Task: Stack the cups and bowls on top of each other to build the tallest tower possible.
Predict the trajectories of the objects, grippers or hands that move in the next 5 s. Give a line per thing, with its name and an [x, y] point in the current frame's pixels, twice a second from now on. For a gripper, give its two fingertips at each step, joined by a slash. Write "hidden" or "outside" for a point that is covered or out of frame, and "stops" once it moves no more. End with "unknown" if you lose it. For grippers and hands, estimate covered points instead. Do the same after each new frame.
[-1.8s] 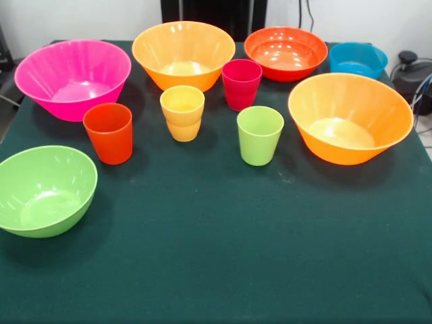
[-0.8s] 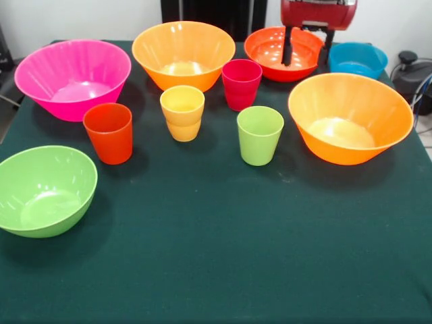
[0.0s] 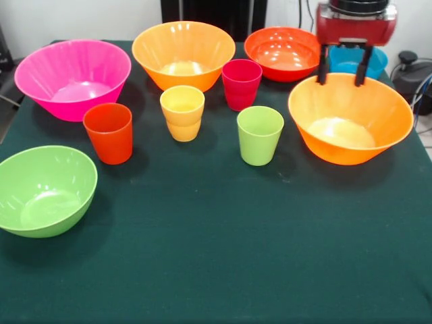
gripper: [346, 82]/[319, 81] [394, 92]/[365, 92] outside/[414, 109] outside/[402, 126] [406, 138]/[377, 134] [396, 137]/[368, 132] [401, 122]/[375, 111] [410, 109]/[387, 96] [387, 116]/[365, 101] [366, 132]/[346, 117] [371, 148]/[353, 133]

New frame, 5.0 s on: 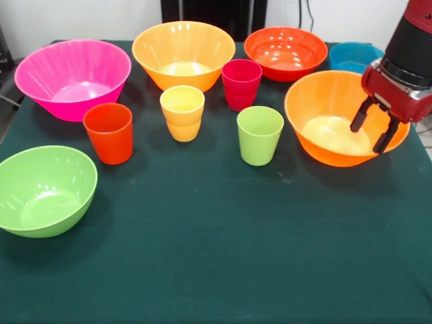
large orange bowl: [346, 118] [348, 122] [348, 123] [348, 123] [348, 123] [348, 123] [348, 123] [348, 123] [346, 123] [335, 126] [326, 132]
light green cup: [260, 136] [260, 136] [260, 136] [260, 136] [260, 136] [260, 136] [260, 136] [260, 136] [260, 136] [252, 135] [246, 136]
gripper: [373, 149]/[356, 133] [377, 149]/[361, 133] [388, 143]/[370, 127] [409, 131]/[389, 116] [408, 139]/[388, 124] [387, 150]/[369, 134] [375, 158]/[358, 142] [372, 159]/[355, 143] [366, 170]/[350, 154] [359, 181]/[343, 164] [361, 177]/[355, 171]

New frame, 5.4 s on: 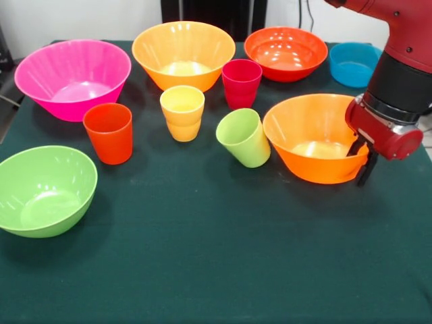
large orange bowl: [321, 138] [321, 141] [324, 141] [330, 142] [335, 142] [338, 142] [342, 144] [347, 147] [353, 150] [371, 160] [391, 174]
light green cup: [244, 138] [242, 139] [244, 140] [247, 141] [249, 142] [251, 142] [254, 143] [258, 144] [261, 145] stops
gripper: [354, 182]/[349, 176] [357, 184]/[352, 179] [362, 181]/[357, 176] [372, 177]/[368, 174] [381, 175]/[377, 172] [384, 175]/[380, 172] [390, 179]/[386, 176] [394, 181]/[390, 178] [401, 182]/[397, 179] [425, 191]/[420, 188] outside

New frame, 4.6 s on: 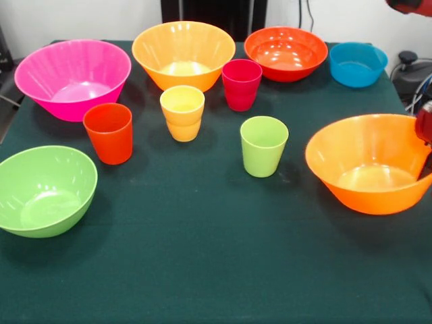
large orange bowl: [376, 163] [395, 177] [401, 212] [406, 241] [410, 255] [418, 260] [424, 272] [427, 275] hidden hidden hidden
gripper: outside/[429, 192] outside outside outside outside outside outside outside outside outside outside

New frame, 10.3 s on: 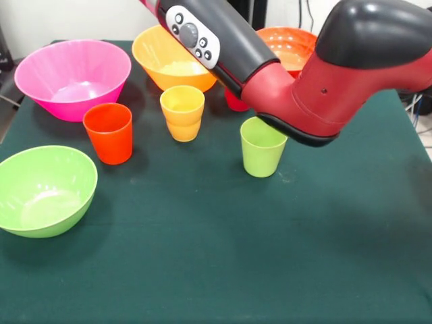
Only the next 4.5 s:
large orange bowl: hidden [429, 136] [426, 146] [424, 149] [423, 150] [421, 151] [419, 149] [418, 147] stops

